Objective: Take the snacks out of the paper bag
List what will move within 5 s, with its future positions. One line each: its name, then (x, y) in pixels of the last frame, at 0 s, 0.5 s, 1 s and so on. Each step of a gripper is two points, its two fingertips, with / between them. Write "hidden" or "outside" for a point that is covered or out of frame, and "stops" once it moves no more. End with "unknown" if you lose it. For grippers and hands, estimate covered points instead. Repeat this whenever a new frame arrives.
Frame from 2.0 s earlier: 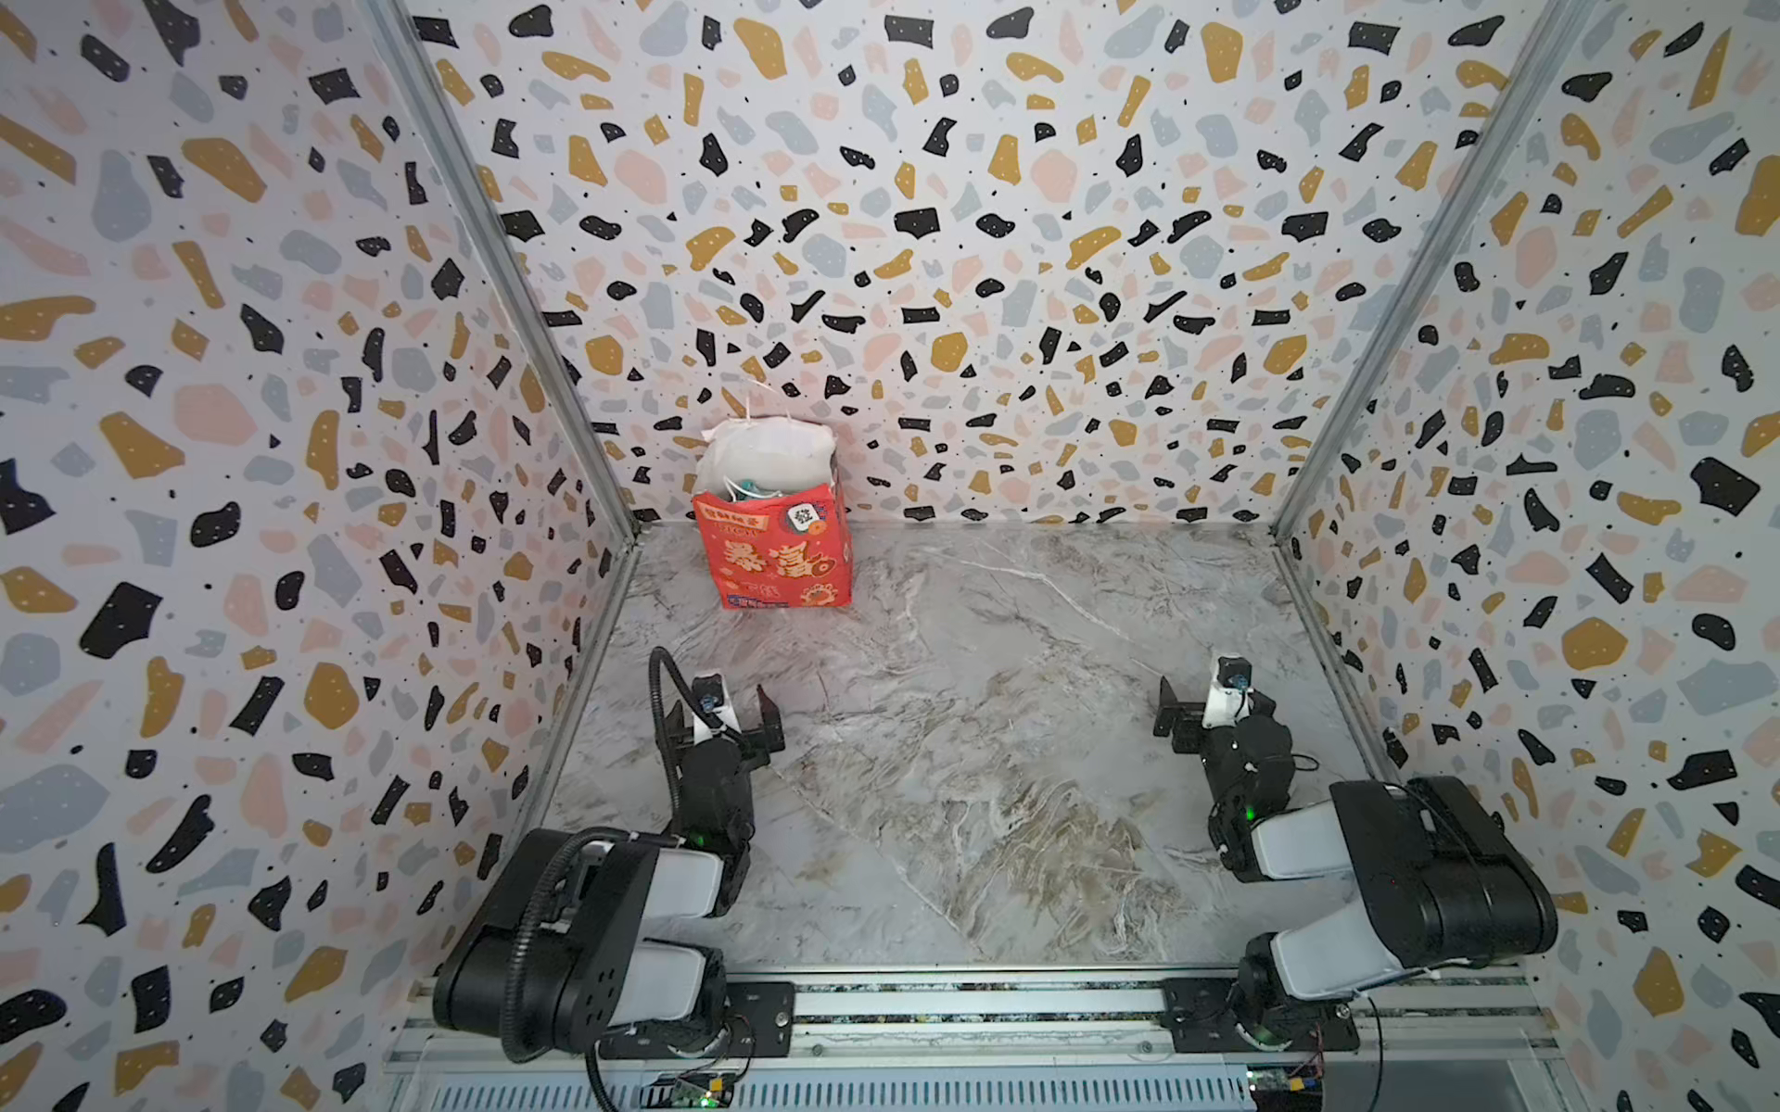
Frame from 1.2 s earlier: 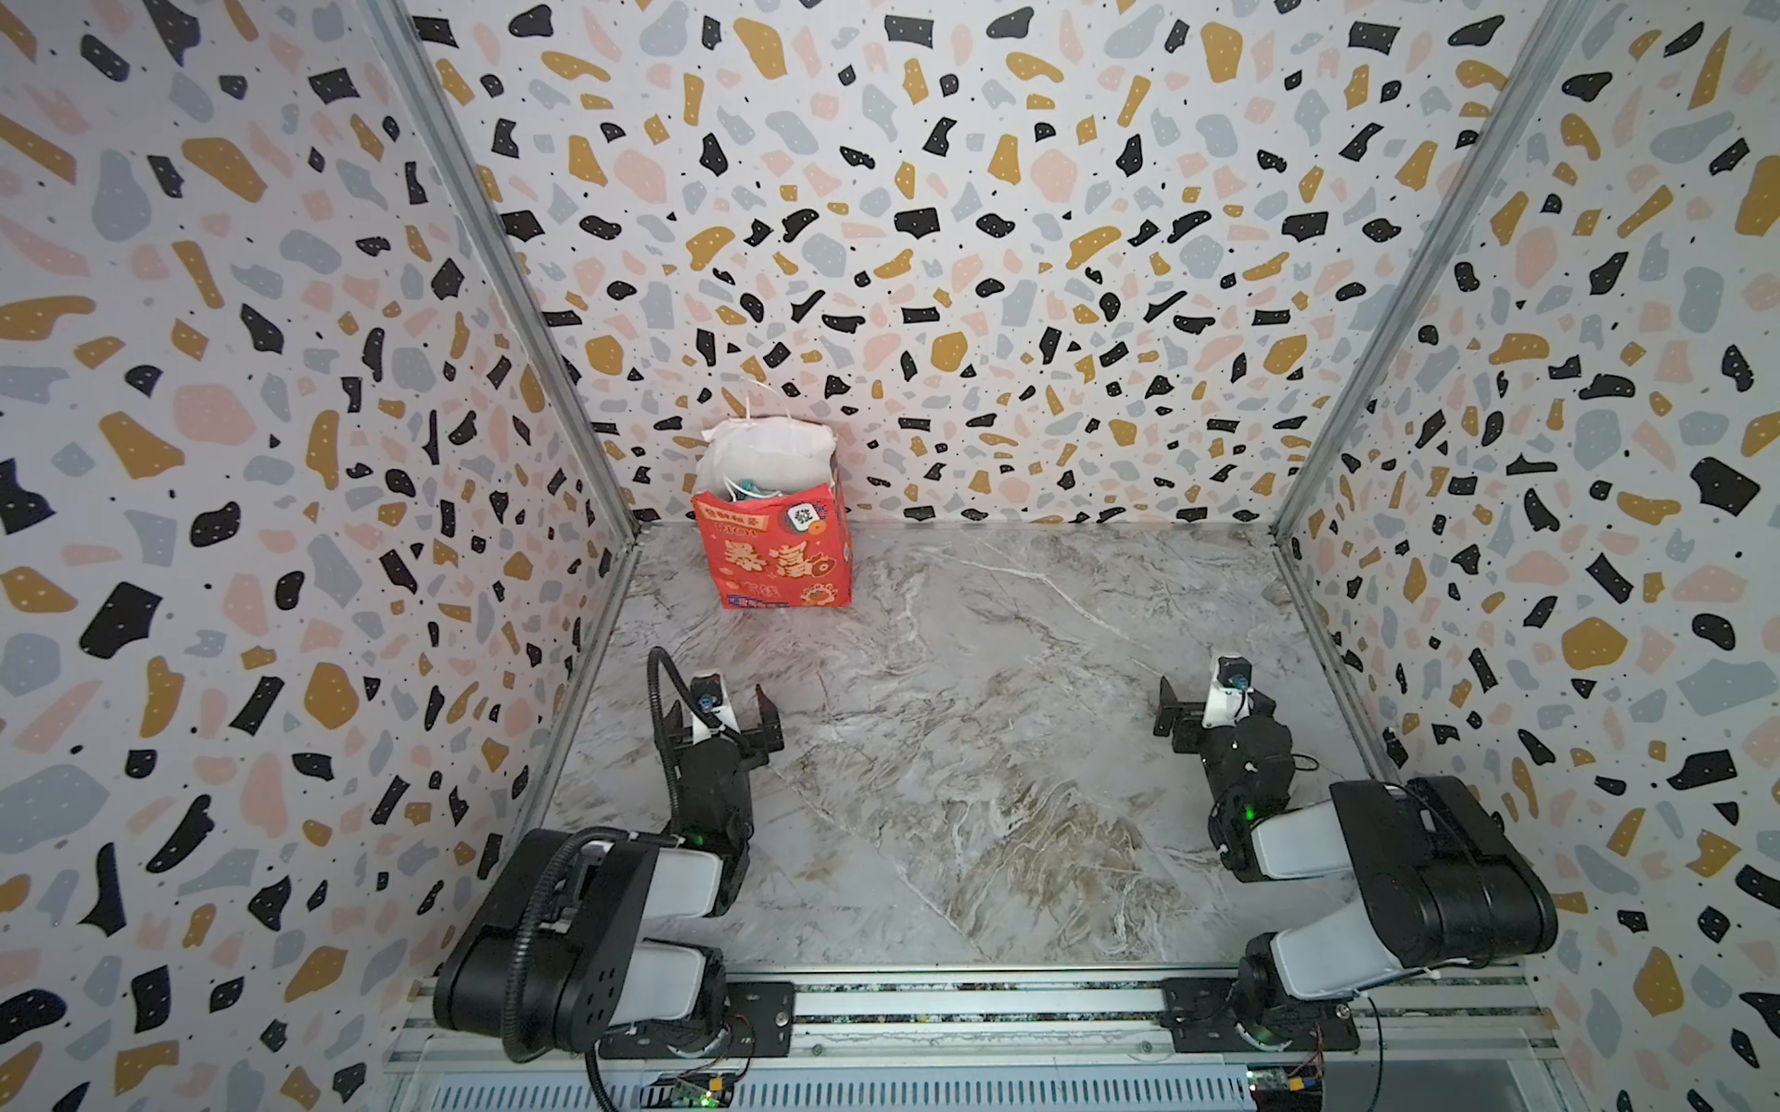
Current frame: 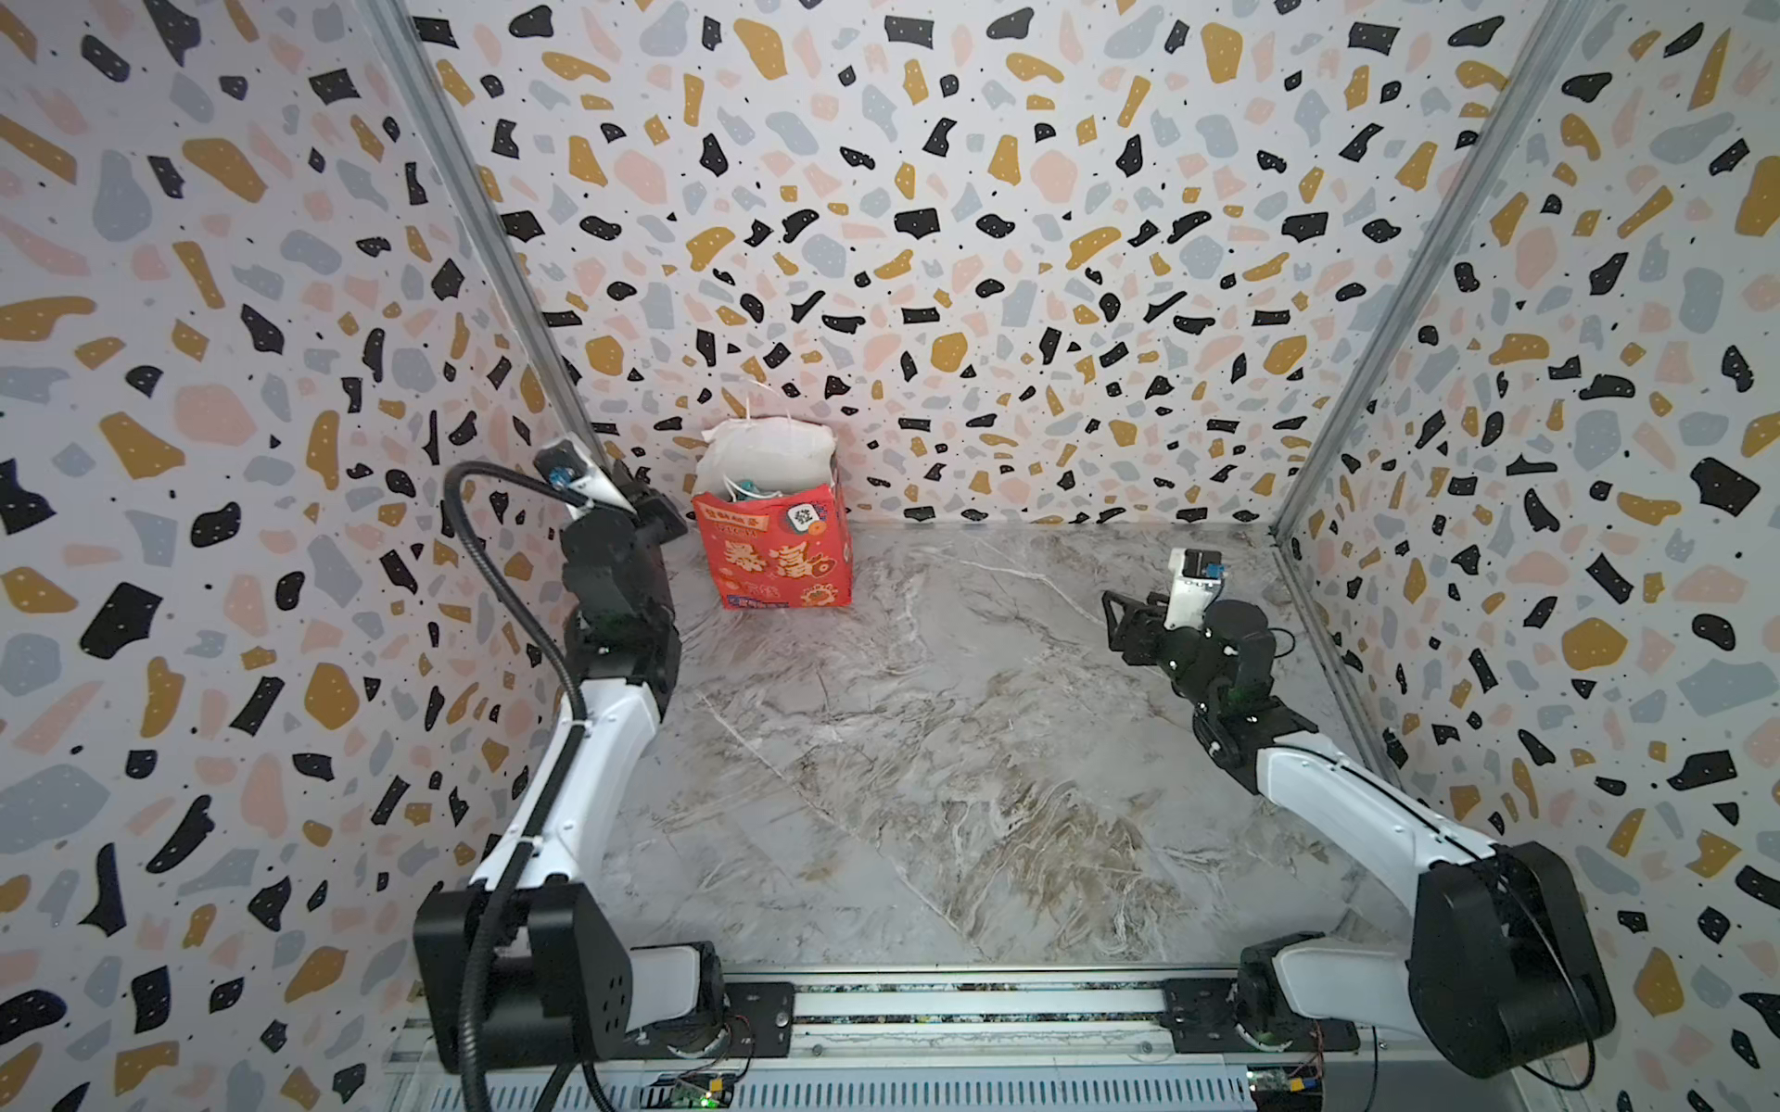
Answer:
red paper bag: (773, 520) (773, 520) (773, 520) (773, 520) (800, 520) (866, 520) (925, 523) (965, 533) (1007, 550) (1029, 559) (1029, 559)
teal snack packet: (756, 500) (756, 500) (756, 500) (756, 500) (787, 502) (853, 503) (915, 507) (957, 519) (998, 538) (1021, 548) (1021, 548)
robot's left gripper: (608, 471)/(622, 465) (639, 422)/(640, 422) (687, 474)/(689, 474) (715, 501)/(716, 500) (745, 513)/(746, 513) (819, 507)/(820, 507) (880, 502)/(881, 502) (917, 511)/(918, 512) (973, 528)/(974, 529) (965, 450)/(967, 451) (874, 453)/(906, 467)
robot's right gripper: (1103, 596)/(1144, 597) (1054, 575)/(1091, 572) (1034, 599)/(1066, 588) (1025, 592)/(1055, 576) (1048, 546)/(1075, 538) (1076, 550)/(1105, 551) (1090, 556)/(1119, 563) (1085, 557)/(1114, 564) (1114, 525)/(1150, 531) (1129, 491)/(1168, 495) (1073, 448)/(1106, 441)

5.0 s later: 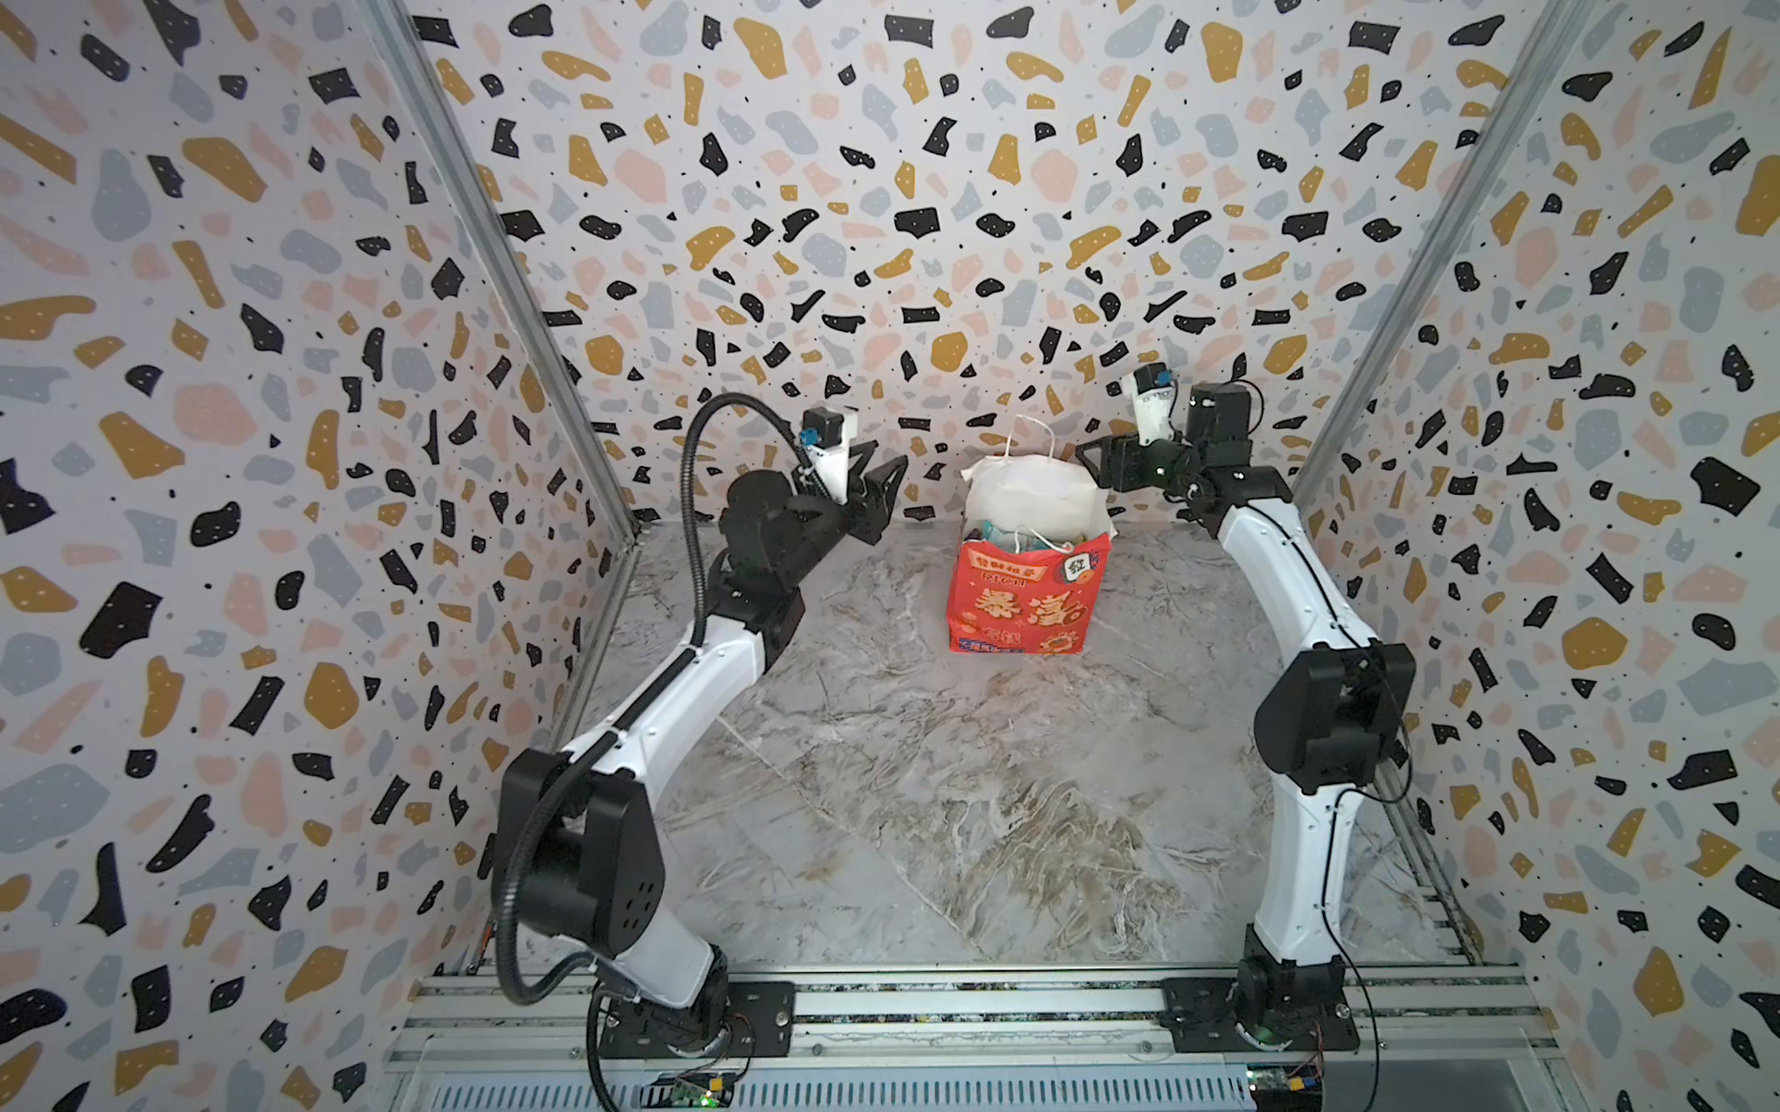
red paper bag: (1029, 559) (1029, 559) (1029, 559) (1029, 559) (1029, 559) (1029, 559) (1019, 563) (975, 580) (954, 589) stops
teal snack packet: (1021, 548) (1021, 548) (1021, 548) (1021, 548) (1021, 548) (1021, 548) (1011, 551) (966, 567) (946, 578) stops
robot's left gripper: (876, 448)/(908, 462) (875, 515)/(908, 529) (883, 500)/(916, 514) (887, 489)/(920, 504) (851, 506)/(895, 521) (834, 519)/(877, 529) (835, 508)/(879, 520) (803, 496)/(850, 508) (821, 421)/(859, 452) (840, 456)/(872, 486) (856, 427)/(886, 469)
robot's right gripper: (1074, 451)/(1108, 444) (1060, 470)/(1080, 461) (1062, 466)/(1069, 464) (1060, 471)/(1067, 468) (1108, 454)/(1139, 454) (1101, 515)/(1125, 518) (1058, 554)/(1080, 554) (1019, 590)/(1040, 585) (1013, 561)/(1035, 554) (999, 498)/(1016, 492) (949, 562)/(958, 553)

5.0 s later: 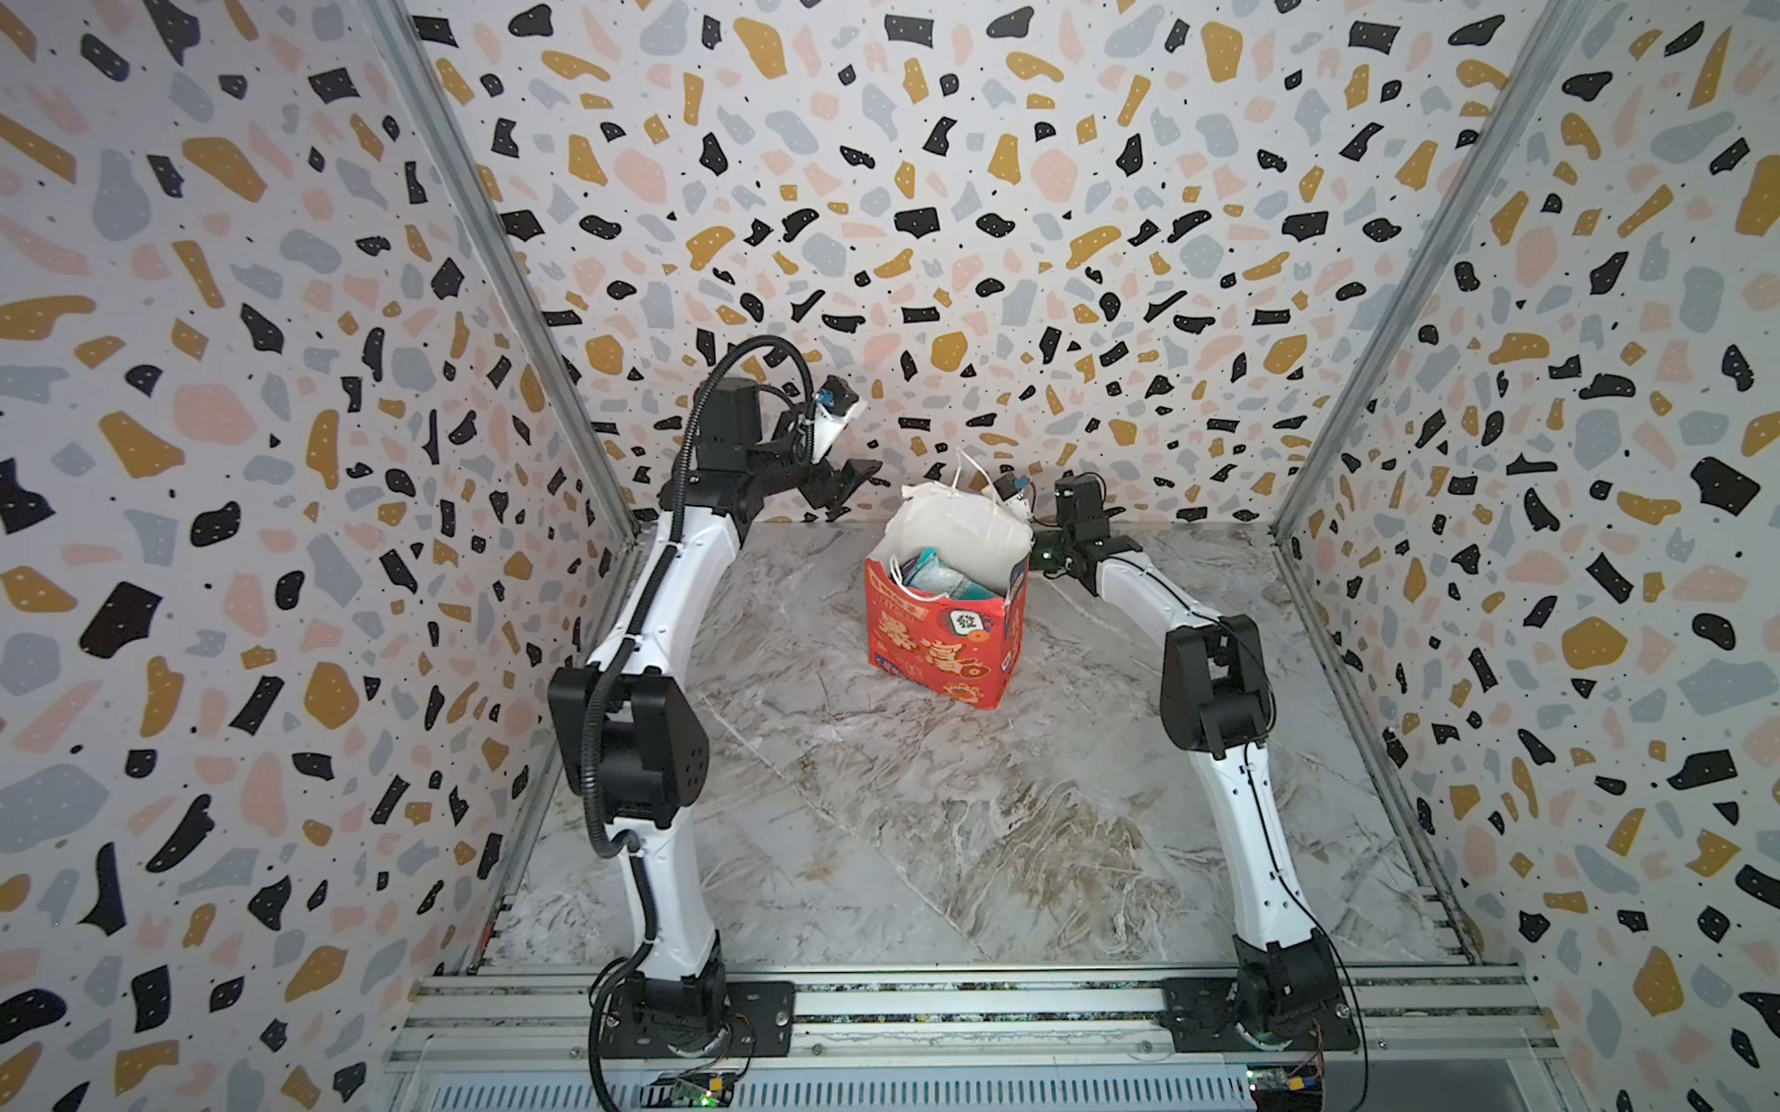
red paper bag: (946, 595) (930, 619) (923, 628) (923, 628) (923, 627) (924, 616) (927, 594) (930, 613) (932, 630) stops
teal snack packet: (940, 584) (928, 608) (923, 617) (923, 617) (923, 617) (923, 614) (923, 610) (921, 632) (921, 644) stops
robot's left gripper: (854, 427)/(885, 468) (888, 483)/(905, 536) (914, 505)/(922, 544) (930, 537)/(930, 540) (927, 526)/(927, 528) (917, 523)/(918, 524) (906, 512)/(907, 514) (904, 561)/(905, 562) (910, 577)/(911, 579) stops
robot's right gripper: (950, 561)/(959, 551) (935, 589)/(938, 574) (1032, 467)/(1061, 454) (1036, 639)/(1068, 629) (970, 755)/(990, 748) (963, 697)/(985, 699) (973, 661)/(995, 664) (1013, 653)/(1044, 646) (931, 659)/(960, 642) (884, 664)/(922, 654) (871, 633)/(920, 626)

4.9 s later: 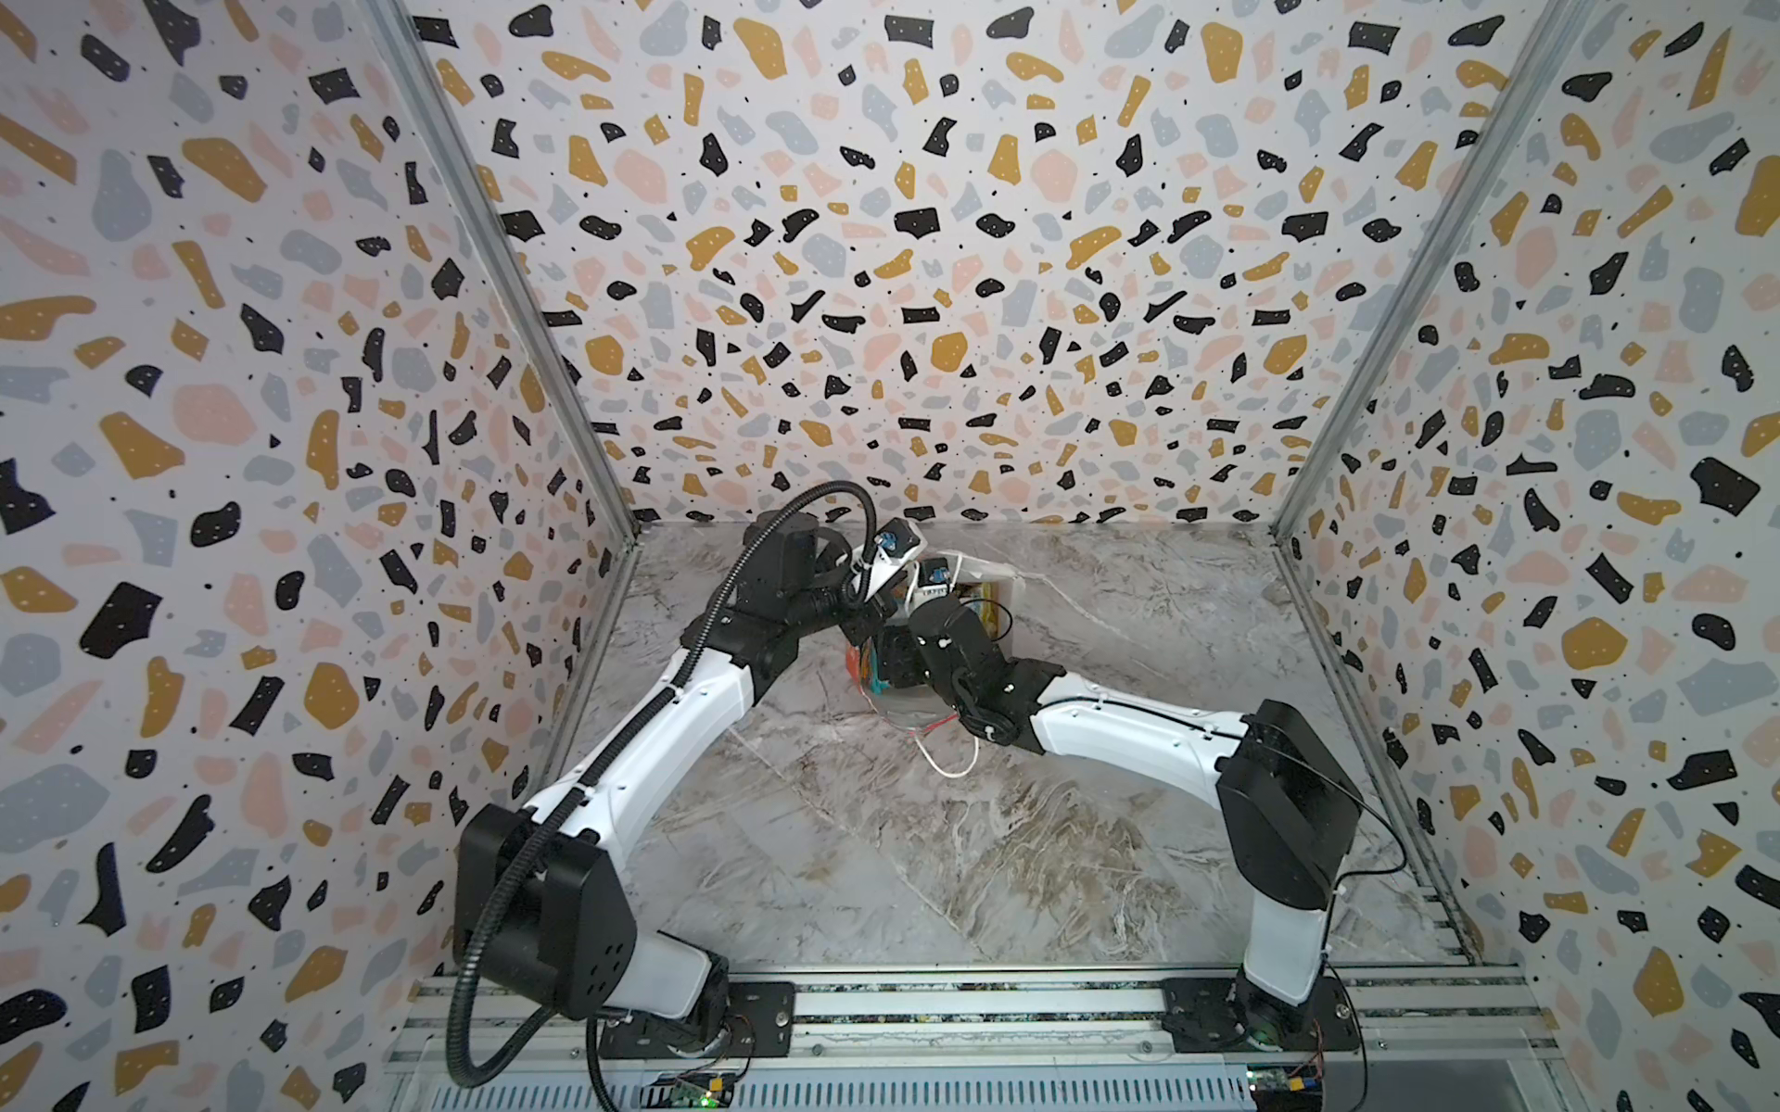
teal snack packet: (921, 651) (923, 645) (927, 645) (921, 654) (925, 661) (939, 669) (957, 684) (1108, 580) (1123, 632) (1112, 671) (1104, 695)
robot's right gripper: (871, 635)/(919, 627) (873, 634)/(922, 629) (887, 640)/(896, 638) (897, 646)/(906, 643) (909, 652)/(918, 648) (932, 635)/(939, 629) (961, 662)/(967, 654) (1115, 561)/(1124, 559) (1134, 617)/(1143, 619) (1105, 653)/(1113, 655) (1071, 629)/(1113, 638)

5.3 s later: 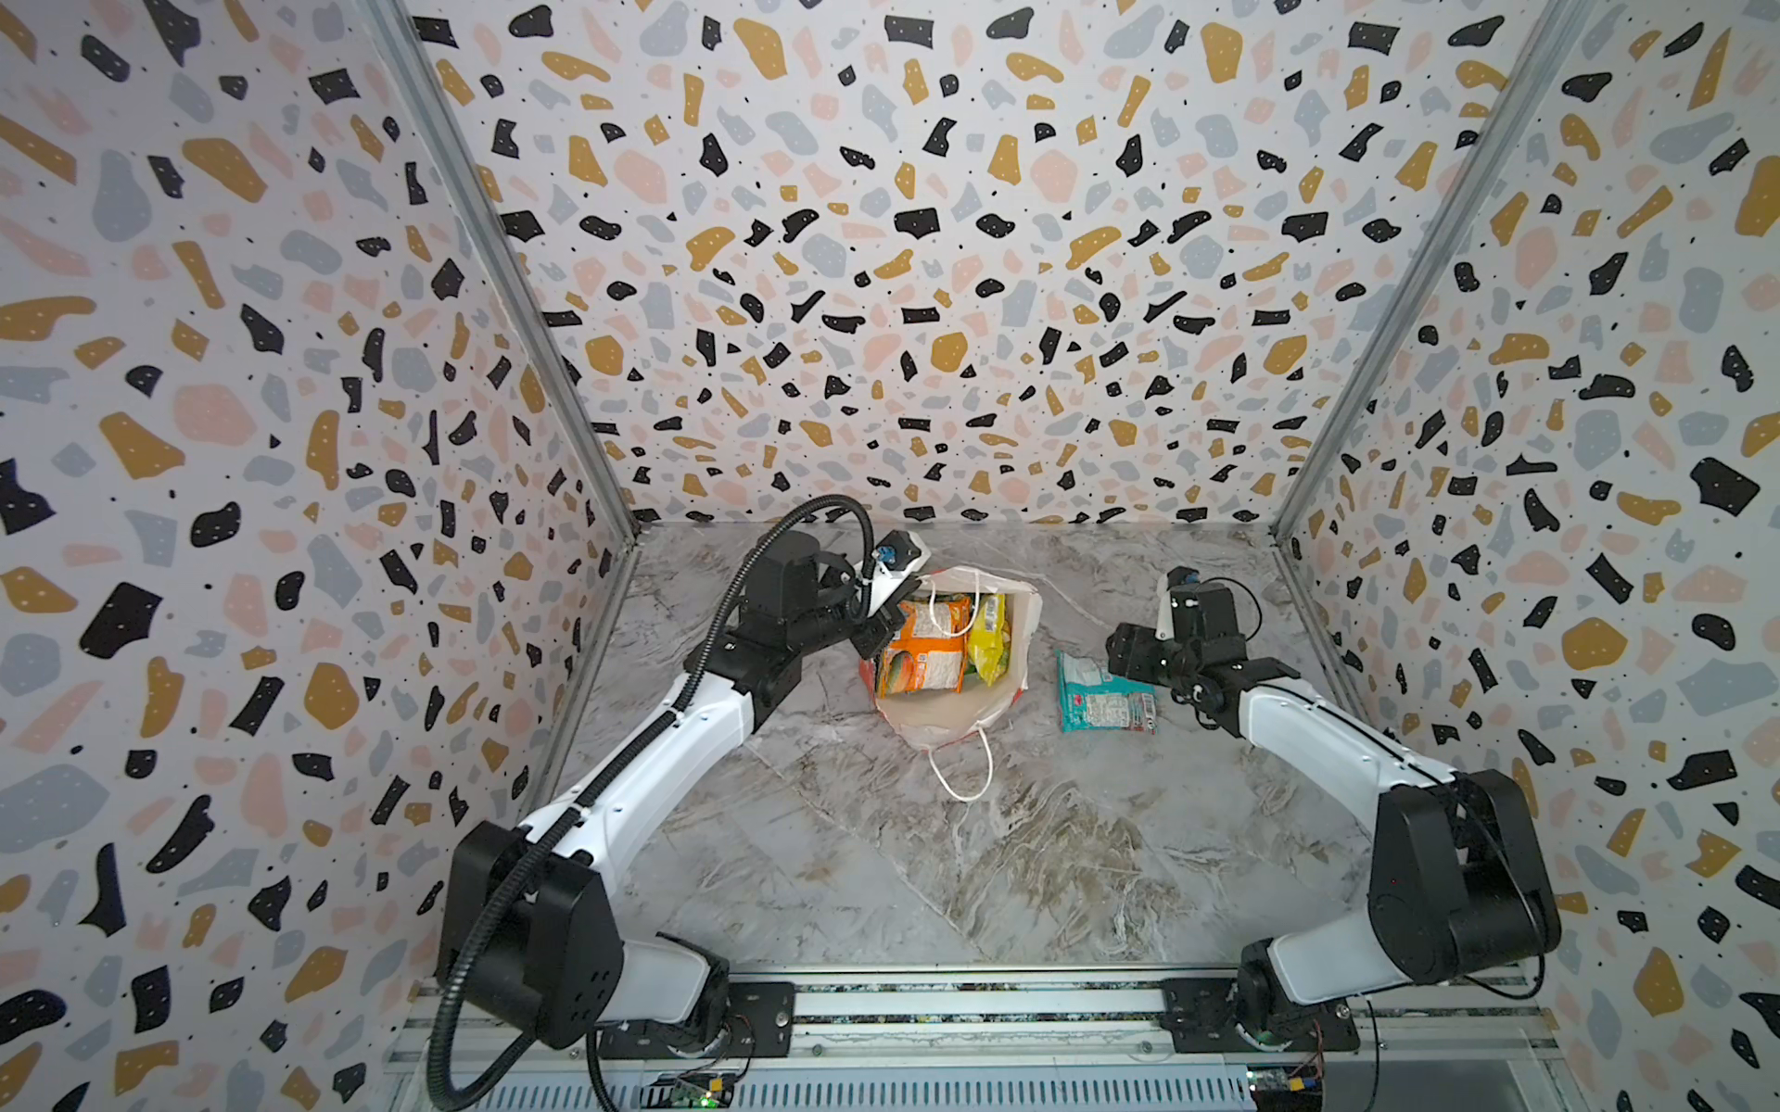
teal snack packet: (1104, 695) (1107, 687) (1109, 680) (1124, 680) (1136, 676) (1144, 667) (1151, 659) (1160, 659) (1160, 659) (1153, 662) (1145, 666)
robot's right gripper: (1104, 644)/(1152, 653) (1073, 732)/(1080, 732) (1053, 725)/(1061, 726) (1071, 645)/(1084, 649) (1097, 671)/(1099, 672) (1114, 730)/(1115, 730) (1113, 684)/(1114, 684) (1115, 612)/(1136, 618) (1136, 616)/(1192, 621) (1138, 631)/(1187, 638) (1144, 651)/(1184, 667)

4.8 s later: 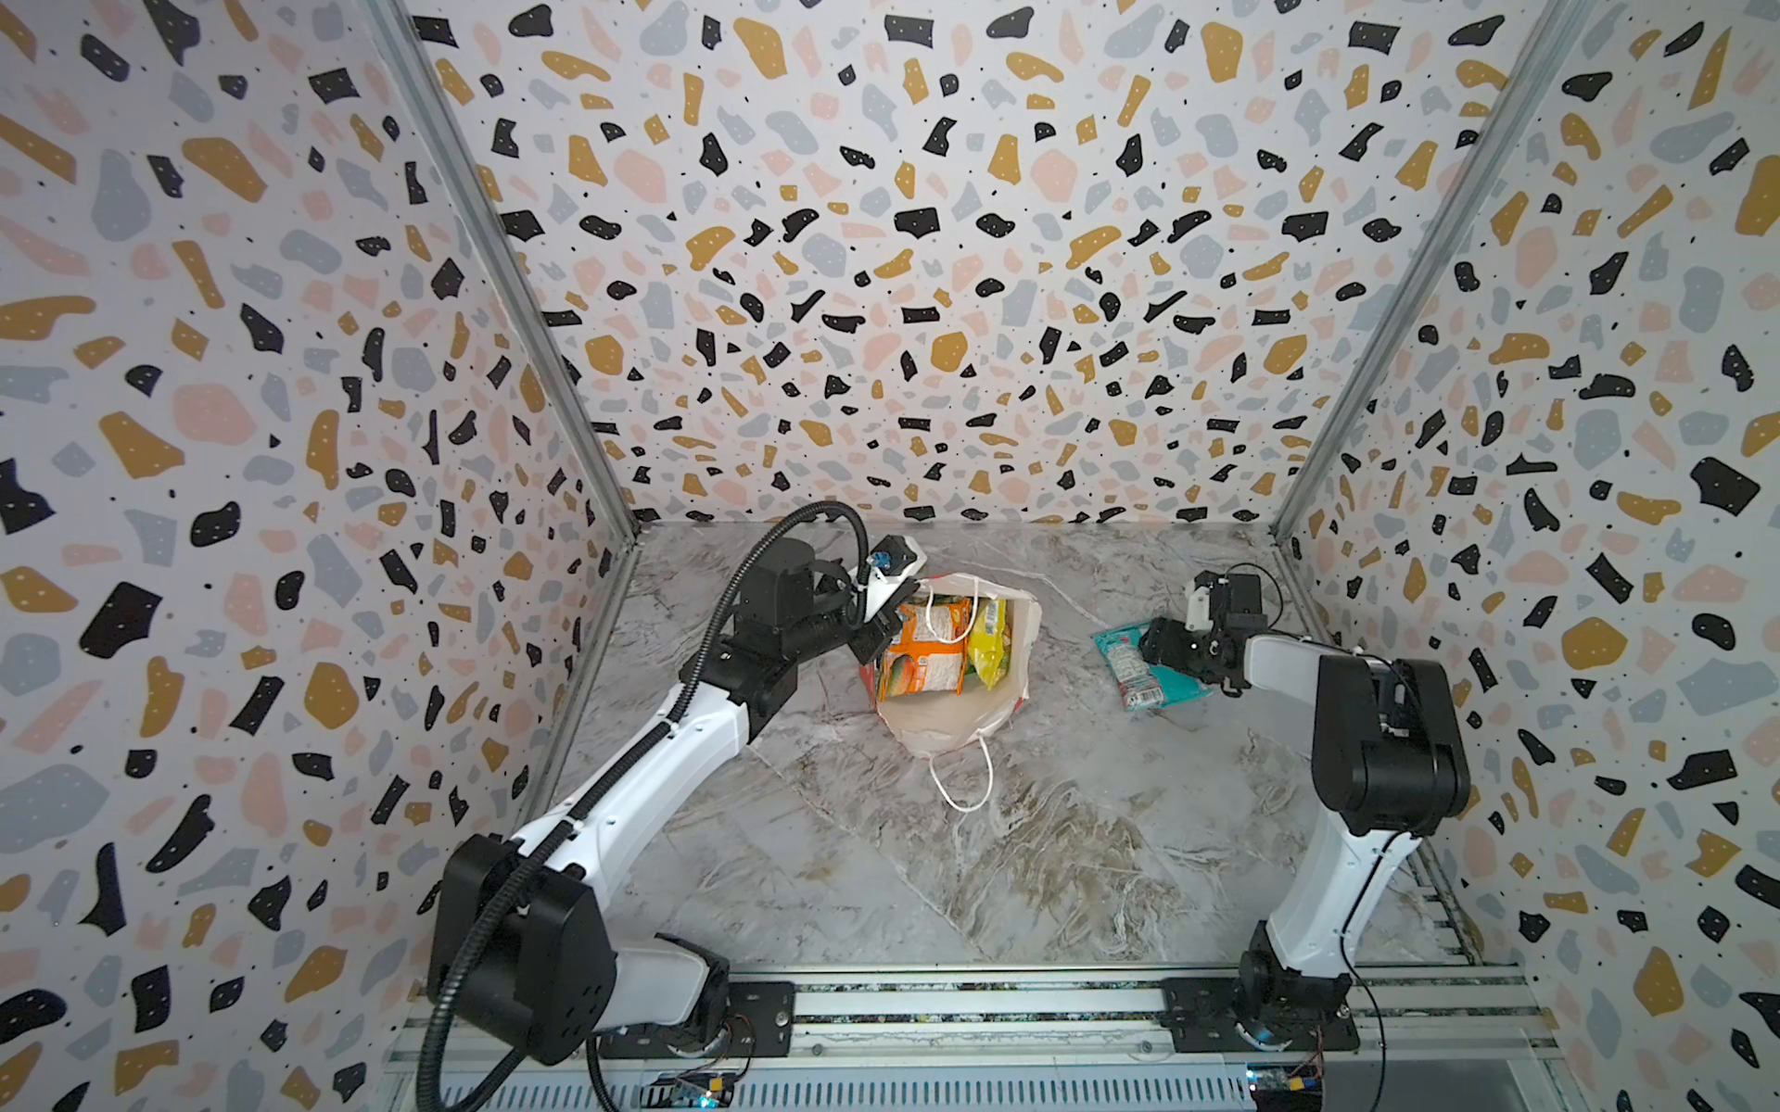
robot's right gripper: (1139, 643)/(1179, 656) (1142, 635)/(1194, 653) (1115, 646)/(1172, 656) (1115, 647)/(1163, 657) (1101, 610)/(1146, 617) (1003, 670)/(1017, 664) (930, 708)/(940, 702) (901, 710)/(911, 704) (910, 693)/(920, 685) (888, 720)/(893, 715) (909, 655)/(918, 650)

